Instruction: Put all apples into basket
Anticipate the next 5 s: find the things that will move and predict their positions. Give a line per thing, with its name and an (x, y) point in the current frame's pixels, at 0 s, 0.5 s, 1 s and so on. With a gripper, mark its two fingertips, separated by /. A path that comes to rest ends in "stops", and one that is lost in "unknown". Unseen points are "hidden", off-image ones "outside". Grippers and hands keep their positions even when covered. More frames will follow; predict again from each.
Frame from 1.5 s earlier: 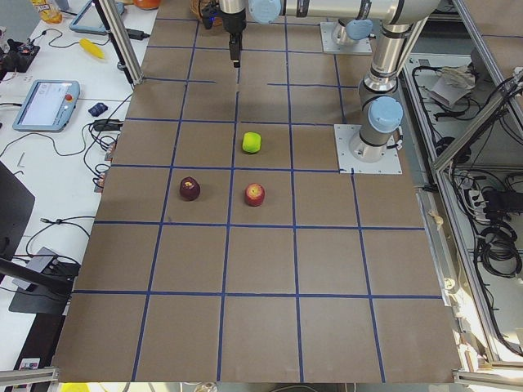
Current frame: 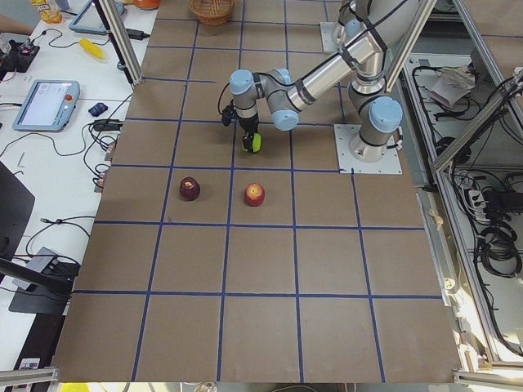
green apple: (252, 143) (245, 119) (240, 96) (237, 77) stops
red-yellow apple: (254, 194) (254, 194) (254, 194) (254, 194) (254, 194) (254, 194) (254, 194) (254, 194) (253, 191) (246, 179) (240, 166)
robot's left gripper: (251, 151)/(256, 135) (247, 141)/(248, 126) (244, 99)/(240, 86) (241, 85)/(235, 71) (239, 92)/(235, 77) (233, 120)/(234, 106) (234, 157)/(240, 142) (239, 194)/(247, 176) (248, 203)/(255, 184) (249, 204)/(256, 188) (237, 177)/(240, 161)
robot's right gripper: outside outside outside (250, 5)/outside (249, 9)/outside (245, 20)/(246, 10) (245, 49)/(242, 39) (246, 68)/(239, 59) (240, 73)/(232, 64) (238, 77)/(230, 67) (239, 82)/(232, 73)

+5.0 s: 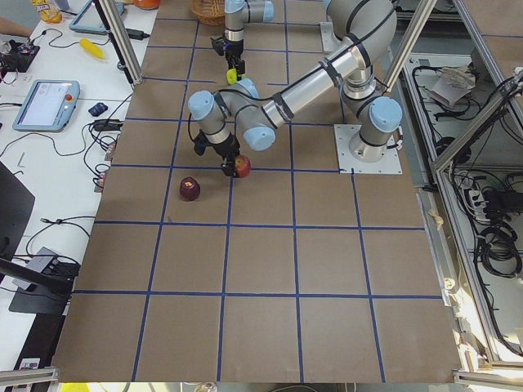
red-yellow apple: (240, 167) (238, 131) (235, 95) (235, 78) stops
dark red apple: (190, 189) (190, 189) (190, 189) (190, 189) (190, 189) (190, 189) (190, 189) (190, 189) (190, 189) (193, 180) (201, 165)
robot's left gripper: (237, 177)/(240, 162) (229, 126)/(228, 112) (231, 91)/(226, 80) (240, 84)/(235, 73) (237, 86)/(232, 73) (222, 105)/(221, 89) (206, 152)/(207, 134) (179, 180)/(187, 162) (183, 198)/(191, 179) (188, 201)/(195, 186) (199, 175)/(203, 159)
robot's right gripper: (239, 82)/(232, 73) (238, 73)/(231, 65) (233, 24)/(229, 16) outside outside outside outside outside outside (221, 2)/outside (228, 36)/(230, 26)

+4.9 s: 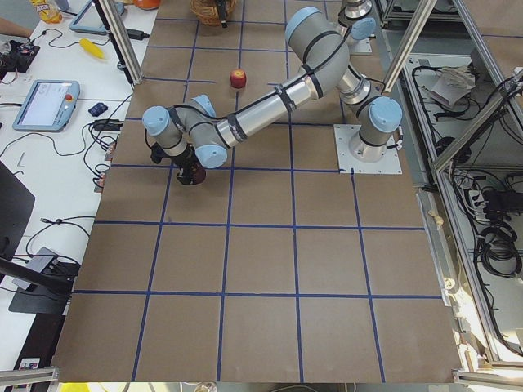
red-yellow apple: (238, 79) hidden hidden hidden hidden (228, 9) hidden hidden hidden hidden hidden
dark red apple: (195, 173) (214, 145) (231, 118) (232, 109) (234, 99) (234, 86) (236, 81) stops
robot's left gripper: (194, 185)/(199, 169) (218, 152)/(219, 136) (233, 126)/(232, 112) (234, 115)/(232, 102) (236, 109)/(233, 97) (236, 95)/(232, 84) (241, 87)/(236, 75) (241, 71)/(237, 56) (243, 58)/(241, 42) (236, 68)/(239, 52) (239, 71)/(242, 55)
robot's right gripper: (226, 27)/(226, 17) (231, 59)/(236, 49) (236, 77)/(242, 66) (237, 84)/(243, 73) (236, 78)/(240, 69) (229, 33)/(233, 25) outside outside (218, 1)/outside (219, 2)/outside outside

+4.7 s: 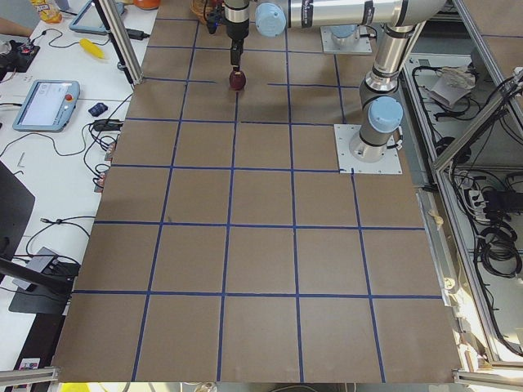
robot's right gripper: (219, 1)/outside (220, 0)/outside (224, 25)/(224, 16) (232, 53)/(236, 42) (236, 77)/(242, 65) (231, 85)/(237, 73) (234, 87)/(240, 76) (233, 78)/(238, 68) (221, 22)/(226, 13) outside (214, 3)/outside

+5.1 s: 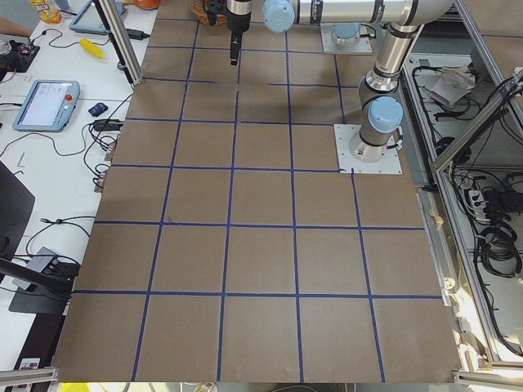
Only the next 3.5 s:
robot's right gripper: (214, 5)/outside (215, 6)/outside outside outside outside outside stops

